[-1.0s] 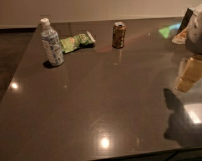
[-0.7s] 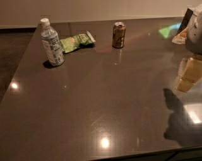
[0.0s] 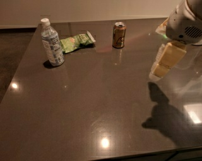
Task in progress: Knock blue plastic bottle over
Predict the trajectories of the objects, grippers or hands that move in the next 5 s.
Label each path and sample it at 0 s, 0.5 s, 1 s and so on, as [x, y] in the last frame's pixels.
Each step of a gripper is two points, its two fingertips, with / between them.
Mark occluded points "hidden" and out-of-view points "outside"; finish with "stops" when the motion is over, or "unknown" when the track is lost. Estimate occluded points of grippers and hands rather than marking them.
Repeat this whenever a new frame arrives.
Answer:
robot gripper with yellow fingers: [152, 79]/[156, 31] [126, 70]/[137, 25] [100, 65]/[118, 21] [86, 63]/[106, 21] [72, 60]/[93, 21] [61, 59]/[84, 21] [58, 60]/[81, 24] [55, 61]/[78, 26] [50, 60]/[73, 27] [45, 56]/[68, 26] [39, 53]/[62, 26]

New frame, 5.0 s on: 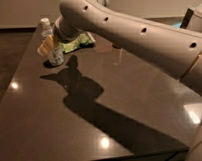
clear plastic bottle with blue label: [52, 44] [52, 44] [52, 44] [53, 43] [56, 41] [60, 40] [65, 38] [70, 44] [75, 51] [77, 57] [78, 62]
robot gripper with yellow fingers: [39, 53]/[62, 26] [37, 52]/[59, 26] [37, 50]/[56, 28] [42, 46]/[53, 32] [46, 44]/[55, 33] [50, 43]/[59, 32] [54, 42]/[63, 31] [60, 49]/[69, 38] [66, 57]/[74, 44] [68, 63]/[77, 50] [69, 69]/[78, 56]

